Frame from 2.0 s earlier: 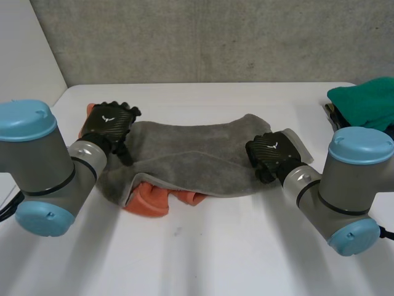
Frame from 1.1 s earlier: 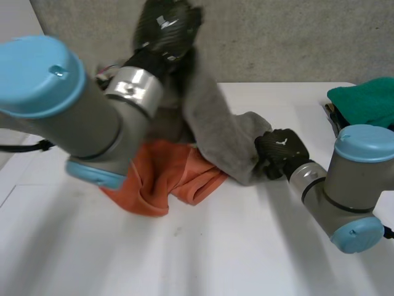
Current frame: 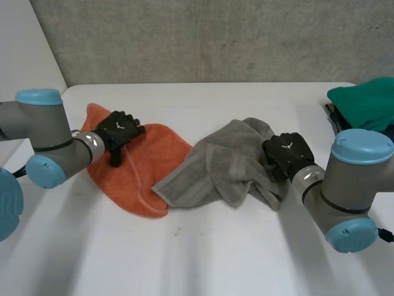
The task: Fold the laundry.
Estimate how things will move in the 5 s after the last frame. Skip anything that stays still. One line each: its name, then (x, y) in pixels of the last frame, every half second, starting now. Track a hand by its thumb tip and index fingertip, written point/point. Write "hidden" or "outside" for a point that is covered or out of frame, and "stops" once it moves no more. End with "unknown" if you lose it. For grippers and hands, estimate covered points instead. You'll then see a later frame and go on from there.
grey towel: (225, 165) (225, 165) (225, 165) (225, 166) (226, 164) (223, 160) (200, 136) (187, 152) (187, 146) (191, 132) (202, 146)
orange towel: (143, 164) (65, 96) (48, 117) (53, 135) stops
left robot hand: (115, 164)/(143, 131) (22, 69)/(23, 52) (39, 96)/(45, 72) (96, 142)/(113, 97) (199, 177)/(227, 135) (203, 142)/(218, 115) (172, 87)/(184, 62) (124, 111)/(135, 94) (115, 123)/(125, 108) (117, 127)/(125, 112) (113, 163)/(123, 142)
right robot hand: (276, 176)/(268, 160) (275, 178)/(267, 162) (273, 180)/(263, 158) (277, 183)/(260, 136) (293, 181)/(272, 133) (290, 187)/(270, 139) (231, 189)/(231, 145) (264, 132)/(257, 108) (270, 125)/(260, 107) (262, 134)/(252, 117) (269, 167)/(262, 142)

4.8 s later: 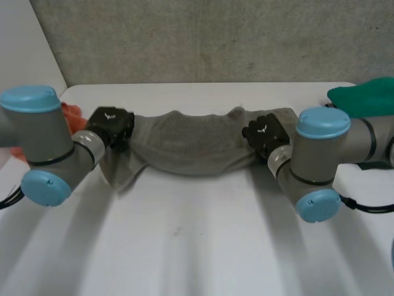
grey towel: (200, 144) (205, 148) (210, 150) (212, 149) (213, 147) (214, 146) (214, 148) (216, 149) (218, 150) (220, 152) (222, 151)
left robot hand: (122, 150)/(130, 134) (101, 183)/(113, 154) (94, 202)/(111, 163) (111, 192)/(128, 157) (118, 175)/(132, 149) (111, 170)/(126, 144) (110, 183)/(131, 157) (109, 192)/(132, 165) (108, 200)/(131, 170) (106, 207)/(130, 175) (110, 187)/(132, 166)
right robot hand: (258, 157)/(247, 139) (286, 183)/(284, 147) (301, 193)/(305, 158) (303, 176)/(303, 161) (311, 164)/(307, 149) (315, 162)/(311, 148) (314, 165)/(310, 150) (316, 167)/(309, 150) (319, 168)/(308, 149) (321, 170)/(308, 148) (318, 179)/(305, 160)

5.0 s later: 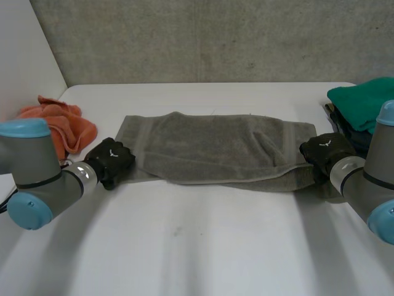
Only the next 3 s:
grey towel: (222, 151) (223, 151) (222, 151) (222, 151) (227, 150) (211, 143) (211, 78)
left robot hand: (110, 187)/(132, 166) (116, 179)/(136, 162) (118, 178)/(139, 158) (120, 177)/(142, 155) (124, 162)/(141, 143) (78, 125)/(87, 112) outside
right robot hand: (318, 179)/(305, 160) (318, 181)/(305, 161) (319, 181)/(306, 160) (320, 180)/(307, 159) (323, 178)/(312, 159) (362, 130)/(347, 115) outside

